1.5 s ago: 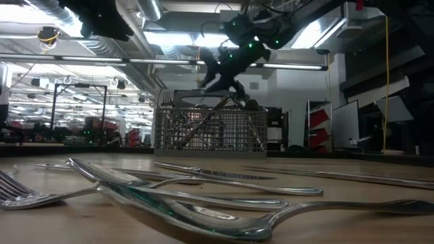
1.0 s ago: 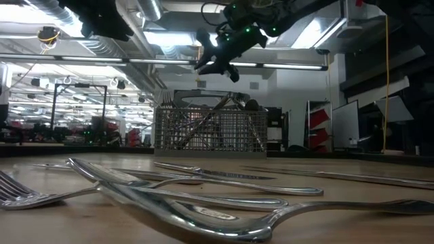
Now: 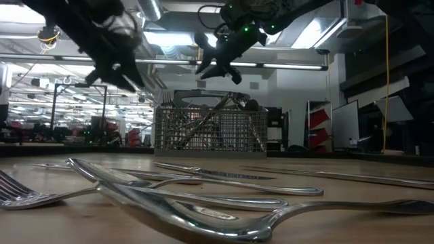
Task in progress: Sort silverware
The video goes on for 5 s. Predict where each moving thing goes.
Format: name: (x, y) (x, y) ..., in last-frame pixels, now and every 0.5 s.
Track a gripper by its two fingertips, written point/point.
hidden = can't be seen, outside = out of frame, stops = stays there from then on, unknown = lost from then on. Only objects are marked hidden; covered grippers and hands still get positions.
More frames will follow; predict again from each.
silver fork: (176, 123) (176, 123) (176, 123) (176, 123) (176, 123) (176, 123) (175, 122) (174, 116) (174, 107) (173, 100) (169, 107)
robot's left gripper: (135, 92)/(143, 87) (123, 118)/(133, 115) (121, 125)/(131, 120) stops
robot's right gripper: (195, 73)/(200, 77) (188, 65)/(192, 70) (189, 77)/(194, 81) (192, 92)/(197, 95) (190, 96)/(195, 99) (186, 102)/(191, 105) (187, 101)/(187, 101) (191, 89)/(192, 89) (191, 72)/(191, 72) (185, 70)/(185, 70) (176, 79)/(177, 79)

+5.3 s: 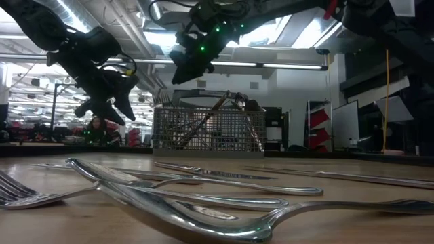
silver table knife: (341, 176) (341, 176) (341, 176) (341, 176) (341, 176) (341, 176) (341, 176) (338, 177) (316, 176) (271, 170) (225, 164)
robot's left gripper: (125, 124)/(133, 120) (133, 99)/(137, 89) (121, 82)/(118, 69) (122, 79)/(118, 66) (119, 82)/(116, 69) (120, 83)/(117, 70) (120, 84)/(117, 71) (120, 84)/(117, 71) (120, 84)/(117, 71) (121, 82)/(119, 69) (127, 76)/(126, 63)
robot's right gripper: (174, 83)/(178, 83) (175, 62)/(181, 65) (170, 24)/(175, 34) (235, 42)/(243, 52) (311, 87)/(310, 89) (331, 166)/(329, 164) (325, 183)/(324, 179) (324, 185)/(324, 182) (298, 184)/(298, 184) (250, 177)/(252, 177) (219, 166)/(221, 167)

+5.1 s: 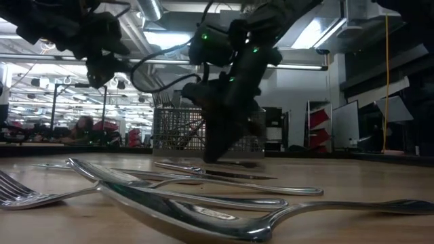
silver table knife: (216, 163) (193, 163) (193, 163) (193, 163) (193, 163) (193, 163) (193, 163) (196, 163) (184, 149) (175, 134) (179, 112)
robot's left gripper: (132, 70)/(130, 57) (136, 64)/(134, 51) (135, 66)/(133, 53) (127, 77)/(125, 64) (128, 76)/(125, 64) (126, 79)/(124, 66) (114, 62)/(110, 45) (79, 47)/(71, 24) (64, 54)/(57, 32) (65, 54)/(57, 32) (78, 64)/(72, 44)
robot's right gripper: (208, 161)/(211, 162) (195, 151)/(197, 152) (171, 132)/(173, 134) (175, 137)/(182, 140) (177, 145)/(184, 146) (182, 163)/(189, 163) (186, 166)/(192, 165) (189, 166)/(191, 166) (184, 163)/(186, 163) (156, 126)/(159, 127) (165, 89)/(167, 90)

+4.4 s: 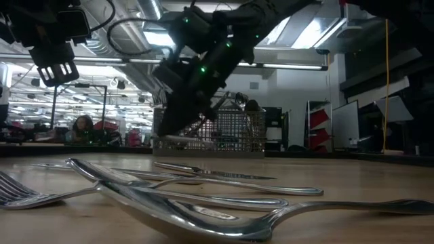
silver table knife: (174, 139) (178, 116) (183, 93) (188, 70) (184, 81) (181, 92) (178, 102) stops
robot's left gripper: (65, 54)/(57, 32) (71, 58)/(63, 37) (108, 76)/(108, 63) (125, 68)/(126, 57) (127, 81)/(129, 70) (127, 85)/(129, 74) (127, 85)/(130, 75) (121, 82)/(129, 73) (135, 92)/(141, 84) (142, 97)/(148, 89) (147, 87)/(148, 86)
robot's right gripper: (161, 135)/(164, 136) (162, 96)/(164, 97) (175, 67)/(177, 68) (187, 69)/(189, 69) (180, 74)/(182, 74) (173, 91)/(174, 91) (175, 100)/(176, 99) stops

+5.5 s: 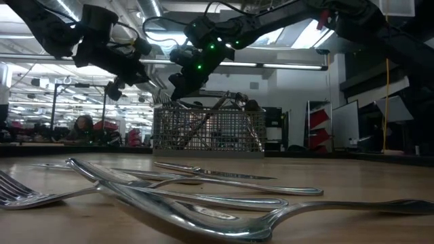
silver table knife: (176, 101) (180, 87) (180, 89) (178, 103) (181, 107) (181, 113) (180, 119) stops
robot's left gripper: (151, 79)/(151, 79) (166, 57)/(166, 57) (172, 54)/(172, 54) (177, 72)/(177, 72) (178, 80)/(182, 77) (163, 47)/(166, 41) (132, 49)/(131, 38) (114, 52)/(104, 40) (95, 101)/(77, 95) (131, 130)/(113, 129) (119, 179)/(100, 183)
robot's right gripper: (176, 99)/(177, 99) (182, 96)/(187, 95) (196, 62)/(202, 62) (195, 58)/(200, 59) (197, 61)/(201, 61) (202, 65)/(206, 66) (192, 50)/(196, 53) (181, 20)/(189, 31) outside/(188, 9) outside outside

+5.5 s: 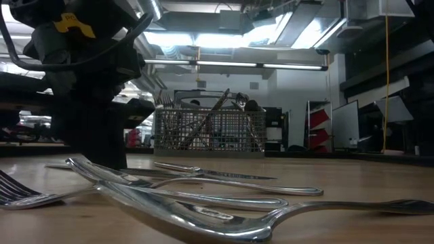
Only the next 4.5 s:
silver table knife: (125, 171) (120, 160) (127, 142) (160, 112) (180, 93) (182, 91) (182, 84) (180, 83) (180, 92) (181, 104)
robot's left gripper: (108, 184)/(105, 185) (112, 165)/(107, 165) (124, 144)/(119, 145) (155, 110)/(152, 112) (175, 89)/(174, 91) (177, 84)/(175, 87) (178, 79)/(177, 81) (177, 74)/(175, 77) (180, 82)/(178, 85) (182, 97)/(179, 99)

